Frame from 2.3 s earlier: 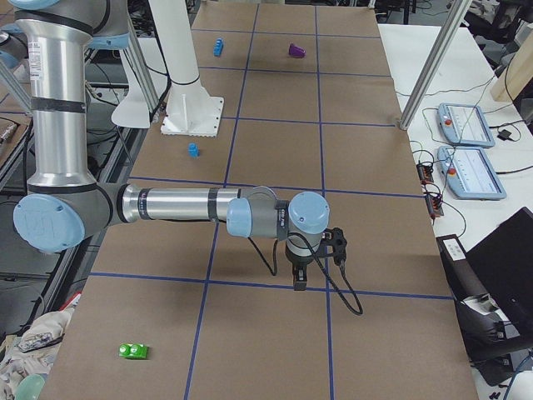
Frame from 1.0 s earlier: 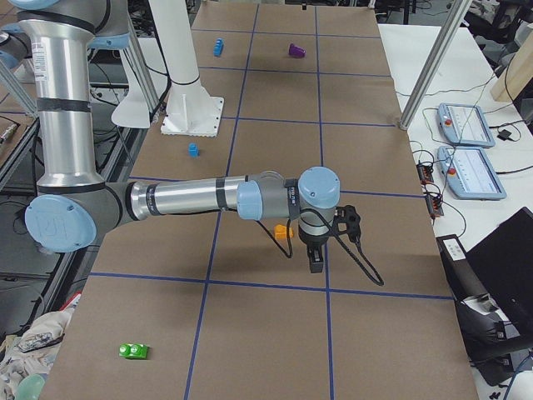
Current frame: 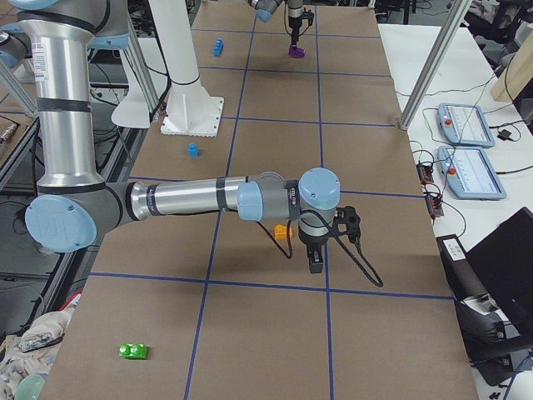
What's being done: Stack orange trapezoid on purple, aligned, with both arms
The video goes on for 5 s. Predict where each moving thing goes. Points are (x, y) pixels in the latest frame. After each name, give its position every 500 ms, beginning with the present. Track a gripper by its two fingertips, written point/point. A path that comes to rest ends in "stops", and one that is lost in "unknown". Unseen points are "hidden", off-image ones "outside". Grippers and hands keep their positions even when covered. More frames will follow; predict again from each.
purple trapezoid block: (297, 51) (297, 51) (298, 50) (300, 56) (305, 78) (309, 100) (311, 111) (309, 115) (308, 119) stops
robot's left gripper: (296, 42)/(294, 50) (294, 45)/(291, 53) (293, 49)/(292, 52) (298, 50)/(296, 53) (303, 72)/(301, 76) (309, 101)/(306, 105) (307, 110)/(304, 114) (304, 113)/(301, 118) (303, 115)/(301, 120) (307, 112)/(301, 122) (318, 100)/(312, 111)

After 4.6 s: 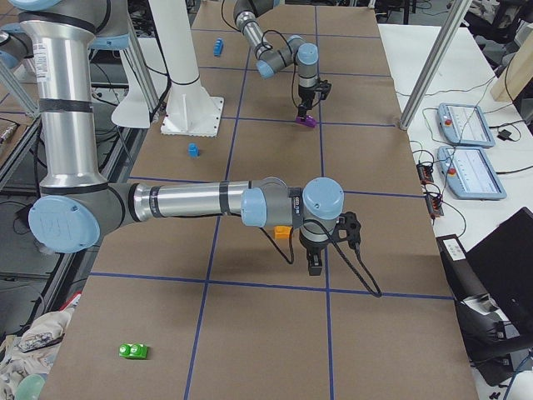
orange trapezoid block: (283, 232) (283, 232) (283, 232) (283, 232) (283, 232) (283, 232) (285, 227) (287, 221) (290, 201) (296, 158) (302, 115)
robot's left gripper: (309, 110)/(303, 121) (318, 95)/(313, 106) (318, 79)/(313, 90) (315, 71)/(311, 82) (314, 71)/(310, 82) (313, 72)/(309, 82) (313, 72)/(308, 83) (312, 72)/(308, 83) (315, 65)/(311, 76) (323, 41)/(318, 51) (325, 19)/(319, 28)
robot's right gripper: (309, 239)/(312, 268) (306, 232)/(309, 260) (292, 222)/(293, 248) (283, 217)/(283, 240) (280, 216)/(281, 238) (281, 222)/(283, 242) (280, 224)/(281, 242) (279, 229)/(279, 236) (295, 197)/(295, 204) (308, 131)/(307, 137) (301, 102)/(298, 106)

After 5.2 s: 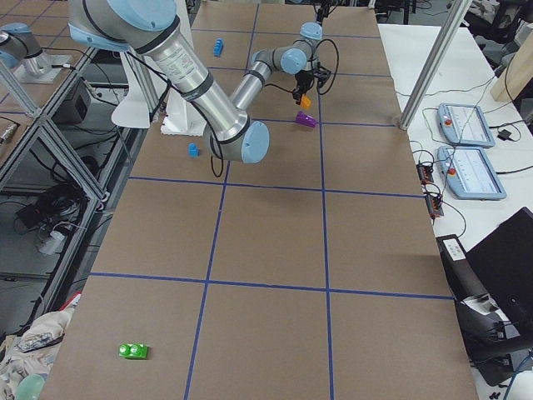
orange trapezoid block: (304, 102) (304, 105) (304, 108) (304, 109) (305, 109) (306, 111) (304, 112) (305, 112) (306, 112) hidden hidden
robot's right gripper: (301, 101)/(297, 105) (300, 105)/(297, 109) (301, 109)/(298, 113) (301, 109)/(299, 113) (302, 109)/(300, 114) (303, 111)/(300, 115) (302, 112)/(299, 116) (302, 113)/(299, 117) (303, 114)/(300, 118) (305, 109)/(300, 118) (307, 95)/(300, 107)

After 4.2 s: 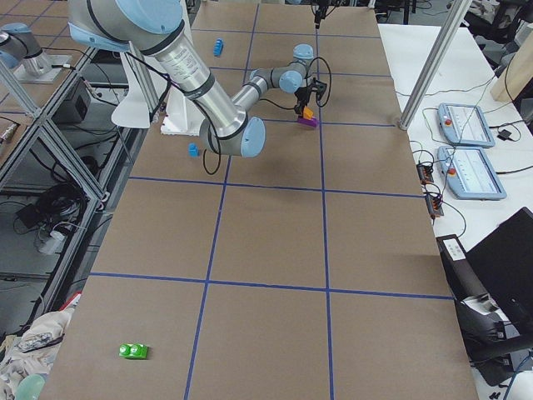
robot's left gripper: (322, 19)/(316, 28) (322, 19)/(316, 28) (322, 15)/(316, 23) (320, 0)/(314, 7) outside outside/(300, 1) outside/(299, 1) stops
robot's right gripper: (303, 114)/(300, 118) (306, 102)/(299, 114) (307, 99)/(301, 112) (323, 146)/(322, 163) (330, 217)/(334, 241) (312, 247)/(316, 275) (296, 252)/(297, 282) (292, 250)/(292, 279) stops

